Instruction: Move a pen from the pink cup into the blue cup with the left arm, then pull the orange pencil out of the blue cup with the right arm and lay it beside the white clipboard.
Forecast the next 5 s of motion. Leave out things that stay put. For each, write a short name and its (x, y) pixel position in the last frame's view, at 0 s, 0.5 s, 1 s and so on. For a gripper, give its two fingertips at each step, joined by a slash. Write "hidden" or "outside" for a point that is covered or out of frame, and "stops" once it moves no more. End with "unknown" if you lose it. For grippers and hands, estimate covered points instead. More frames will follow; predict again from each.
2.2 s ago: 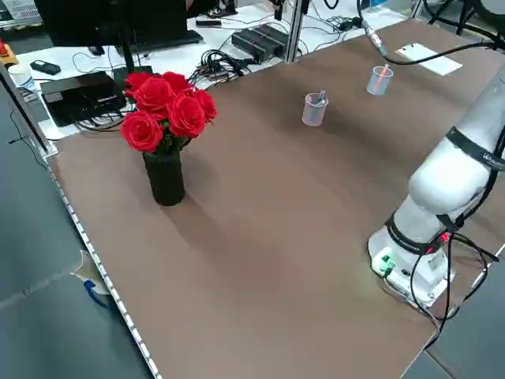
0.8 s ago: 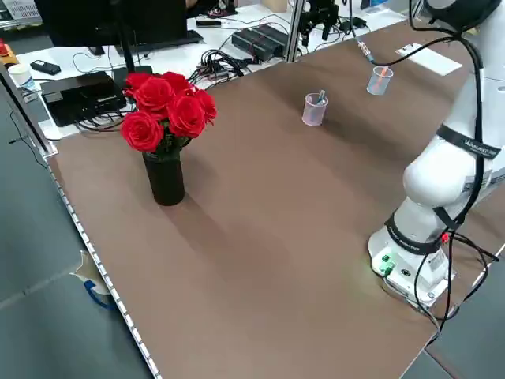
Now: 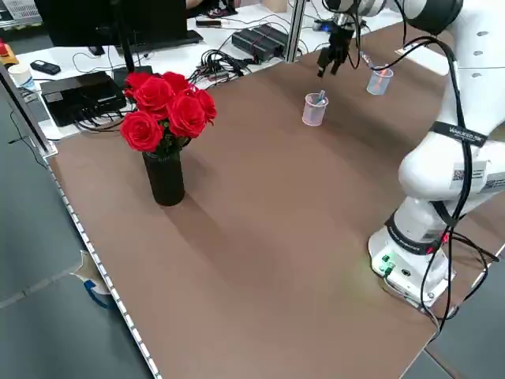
blue pen: (316, 105) (316, 105) (316, 105) (316, 105) (316, 105) (317, 105) (318, 104) (323, 84) (338, 68) (361, 54) (384, 40)
left gripper: (320, 77)/(334, 73) (319, 86)/(329, 84) (317, 93)/(326, 93) (318, 93)/(325, 93) (318, 94)/(325, 94) (319, 94)/(324, 94) (320, 93)/(324, 93) (324, 70)/(328, 70) (339, 53)/(343, 53) (361, 41)/(366, 41) (384, 29)/(388, 29)

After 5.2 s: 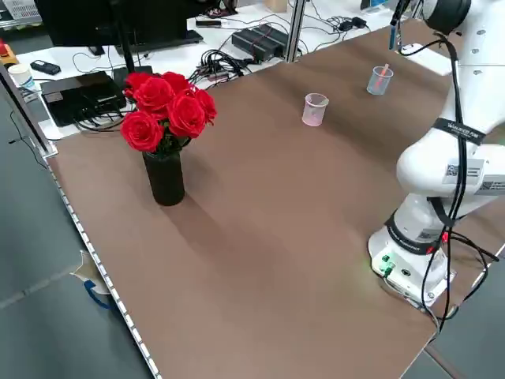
blue pen: (393, 34) (388, 44) (384, 53) (384, 60) (380, 79) stops
left gripper: (393, 24)/(397, 24) (388, 34)/(392, 34) (384, 44)/(388, 44) (384, 50)/(388, 50) (383, 55)/(392, 49) (363, 35)/(380, 33) (343, 15)/(367, 16) outside outside outside (273, 17)/(301, 11)
right gripper: outside outside outside outside outside outside outside outside (400, 33)/(406, 38) (394, 46)/(400, 51) (388, 59)/(394, 63)

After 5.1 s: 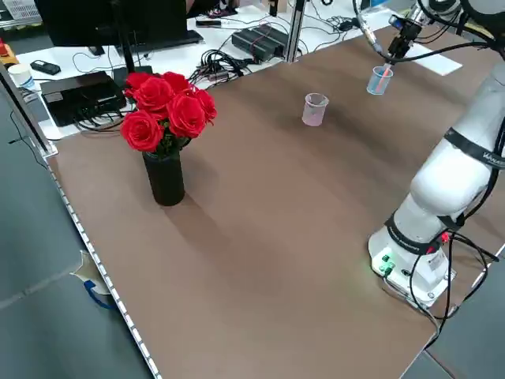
orange pencil: (383, 78) (383, 78) (383, 78) (383, 78) (383, 78) (383, 77) (384, 75) (386, 70) (388, 66) (403, 46) (422, 44)
right gripper: (387, 62)/(393, 66) (387, 64)/(392, 68) (387, 67)/(392, 70) (387, 68)/(391, 69) (387, 67)/(390, 69) (387, 66)/(390, 68) (387, 63)/(391, 65) (390, 57)/(394, 59) (392, 51)/(396, 53) (405, 32)/(409, 34) (421, 30)/(425, 32)

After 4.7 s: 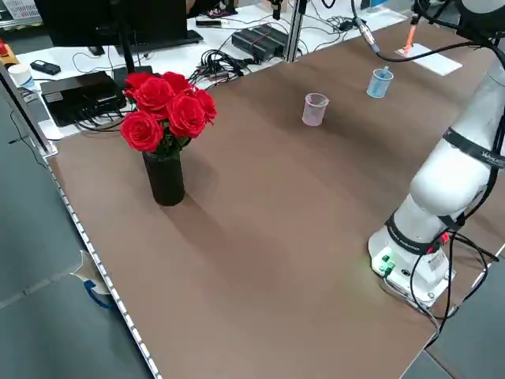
orange pencil: (410, 37) (429, 48) (429, 60) (420, 65) (414, 65) (408, 65) stops
right gripper: (412, 24)/(416, 25) (427, 35)/(432, 36) (425, 48)/(429, 49) (415, 55)/(418, 56) (406, 56)/(410, 58) (397, 57)/(401, 59) (395, 58)/(400, 60) (395, 58)/(400, 60) outside outside outside

